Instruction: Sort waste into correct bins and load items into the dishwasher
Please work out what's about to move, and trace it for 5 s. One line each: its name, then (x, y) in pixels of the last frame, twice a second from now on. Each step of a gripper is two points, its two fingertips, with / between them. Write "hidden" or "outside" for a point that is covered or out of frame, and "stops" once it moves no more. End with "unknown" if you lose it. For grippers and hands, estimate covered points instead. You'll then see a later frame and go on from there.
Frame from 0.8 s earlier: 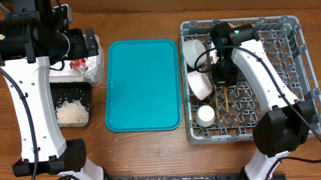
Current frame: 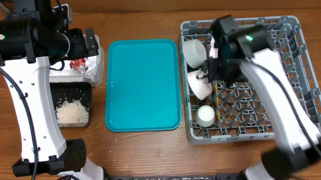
robot's left gripper: (67, 54)/(98, 47) (67, 54)/(98, 47) (67, 54)/(98, 47) (67, 54)/(98, 47) (67, 54)/(98, 47) (67, 54)/(98, 47) (67, 54)/(98, 47) (55, 37)/(88, 31) (75, 61)/(110, 72) (93, 88)/(124, 100) (95, 97)/(124, 107)
robot's right gripper: (210, 81)/(232, 79) (220, 84)/(255, 82) (230, 57)/(264, 52) (229, 91)/(259, 84) (222, 105)/(247, 98) stops

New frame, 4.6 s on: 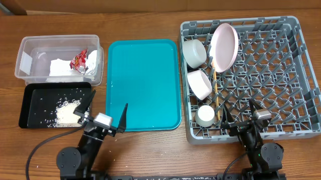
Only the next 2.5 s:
robot's left gripper: (96, 91)/(126, 103) (96, 98)/(125, 108) (101, 103)/(127, 111) stops

